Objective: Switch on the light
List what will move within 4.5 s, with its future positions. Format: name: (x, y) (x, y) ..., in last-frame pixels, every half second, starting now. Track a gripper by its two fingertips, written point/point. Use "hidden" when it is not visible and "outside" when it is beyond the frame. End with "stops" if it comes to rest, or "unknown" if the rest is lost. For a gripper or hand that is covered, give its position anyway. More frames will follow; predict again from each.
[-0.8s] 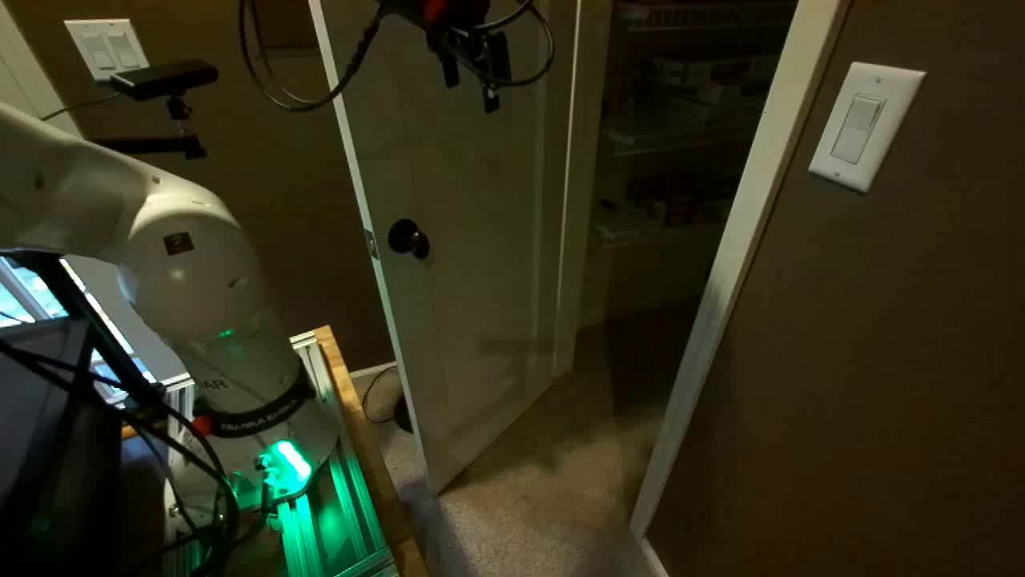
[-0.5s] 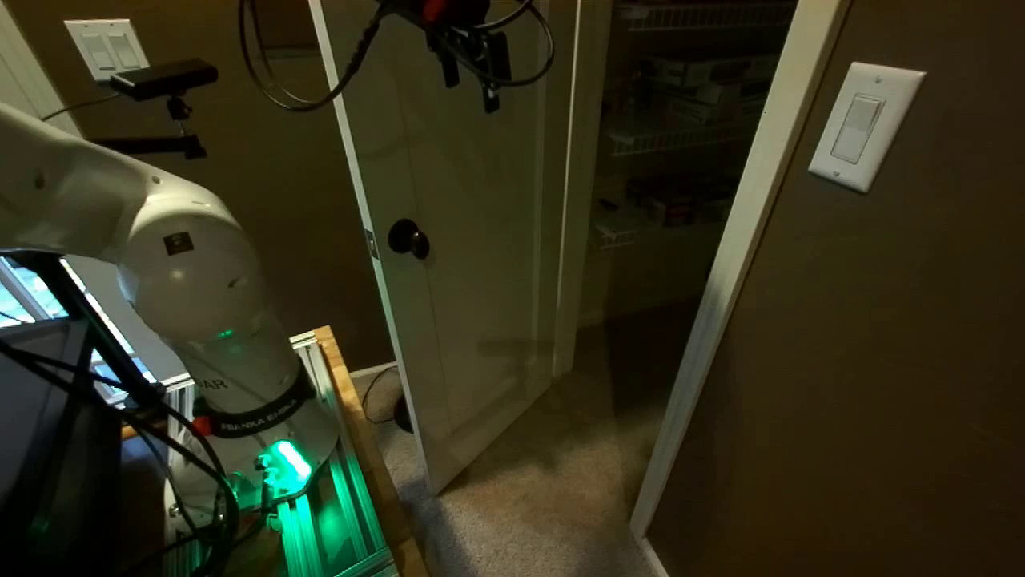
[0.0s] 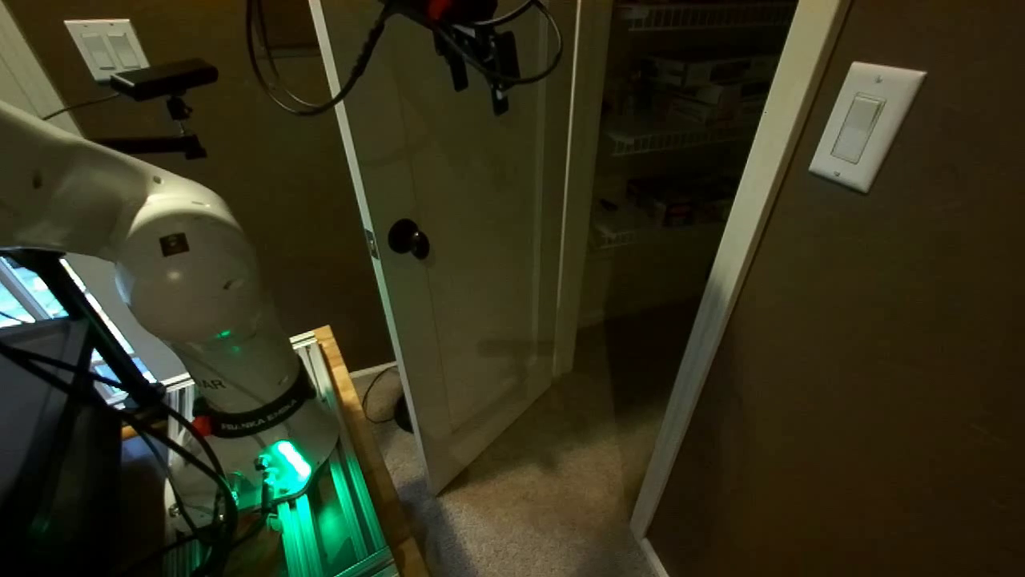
gripper: (503, 113)/(467, 91) (593, 152)/(550, 136) (715, 150)/(686, 148) (779, 145)/(778, 145) (832, 128)/(829, 127) (852, 118)/(849, 118) (853, 118)/(852, 118) (808, 142)/(805, 142) (725, 97)/(700, 96) (668, 50)/(609, 47)

